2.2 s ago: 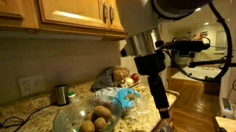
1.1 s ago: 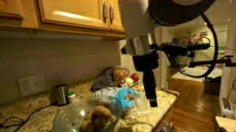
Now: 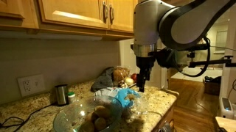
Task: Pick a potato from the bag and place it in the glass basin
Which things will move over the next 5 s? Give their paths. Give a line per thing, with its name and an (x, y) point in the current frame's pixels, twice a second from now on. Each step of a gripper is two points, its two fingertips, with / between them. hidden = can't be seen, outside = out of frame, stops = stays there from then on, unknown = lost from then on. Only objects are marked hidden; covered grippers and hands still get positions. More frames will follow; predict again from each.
gripper: (147, 80)/(141, 91) (146, 77)/(140, 87) (146, 76)/(140, 85) (146, 77)/(140, 84) (142, 77)/(136, 82) (139, 80)/(133, 85) (139, 82)/(134, 87) (138, 83)/(134, 88) (137, 87)/(133, 91) stops

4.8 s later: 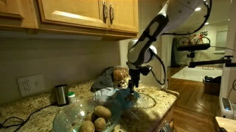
gripper: (137, 87)/(132, 92) (135, 87)/(131, 93) (135, 88)/(131, 94) (132, 87)/(128, 93) (132, 88)/(127, 93) (131, 90)/(129, 93) (133, 92)/(129, 97) (133, 92)/(129, 97) (134, 93)/(129, 98) stops

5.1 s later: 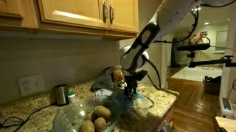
gripper: (135, 94)/(130, 99) (136, 93)/(131, 99) (136, 95)/(132, 100) (135, 96)/(133, 99) (135, 96)/(133, 99) (135, 94)/(131, 99) (134, 96)/(133, 97) (134, 96)/(133, 97) (132, 94)/(131, 94) stops

